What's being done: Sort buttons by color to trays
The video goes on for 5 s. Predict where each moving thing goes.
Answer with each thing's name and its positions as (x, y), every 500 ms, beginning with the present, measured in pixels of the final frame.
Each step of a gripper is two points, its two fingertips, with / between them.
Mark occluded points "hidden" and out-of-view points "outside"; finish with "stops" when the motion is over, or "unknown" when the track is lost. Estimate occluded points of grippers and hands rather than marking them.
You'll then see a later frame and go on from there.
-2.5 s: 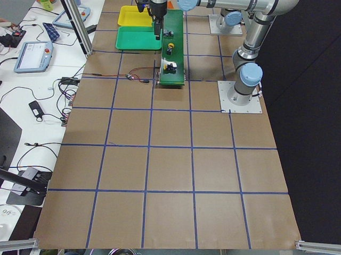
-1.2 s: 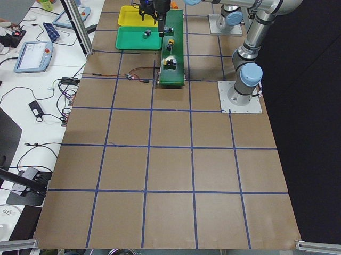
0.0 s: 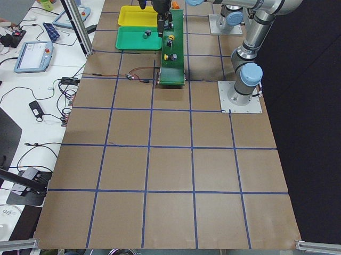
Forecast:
green push button: (168, 27) (166, 25) (164, 24) (156, 24) (148, 27) (149, 34) (152, 36) stops
yellow push button: (170, 40) (170, 39) (170, 37) (170, 36) (170, 34) (170, 32) (170, 31) (170, 29) (171, 28) (171, 27) (171, 25)
yellow push button: (170, 57) (170, 56) (170, 54) (170, 52) (170, 50) (170, 48) (170, 46) (170, 45) (171, 43) (171, 42) (171, 40)
robot's right gripper: (169, 27)/(165, 22) (172, 30)/(169, 26) (169, 29)/(167, 26) (155, 27)/(153, 24) (146, 29)/(144, 26) (148, 28)/(143, 23) (157, 20)/(150, 16) (169, 14)/(159, 12) (176, 20)/(165, 18) (178, 25)/(168, 22) (178, 27)/(167, 25)

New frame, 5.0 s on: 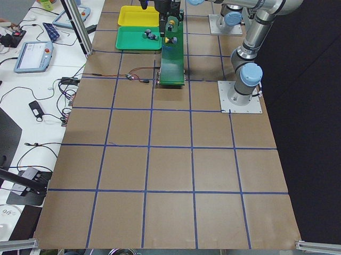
yellow push button: (171, 25) (170, 19) (169, 14) (162, 16) (154, 17) (147, 19) stops
yellow push button: (171, 40) (171, 39) (171, 38) (171, 37) (171, 36) (171, 34) (171, 33) (171, 31) (171, 30) (169, 28) (163, 24)
robot's right gripper: (178, 27)/(167, 25) (173, 28)/(166, 26) (165, 23)/(161, 22) (150, 19)/(146, 18) (149, 18)/(144, 17) (155, 16)/(146, 13) (167, 17)/(159, 13) (176, 23)/(172, 18) (175, 30)/(173, 24) (175, 32)/(172, 27) (172, 30)/(171, 27)

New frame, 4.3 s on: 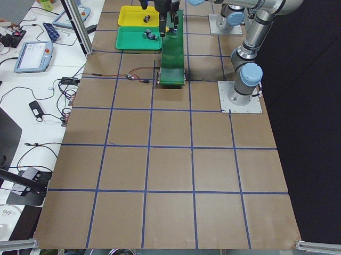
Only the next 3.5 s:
yellow push button: (171, 30) (166, 26) (161, 22) (155, 18) (152, 17) (153, 21) stops
robot's right gripper: (175, 31)/(172, 26) (174, 31)/(173, 29) (167, 27)/(165, 24) (156, 19)/(154, 17) (155, 18)/(152, 15) (159, 7)/(153, 2) (171, 0)/outside outside

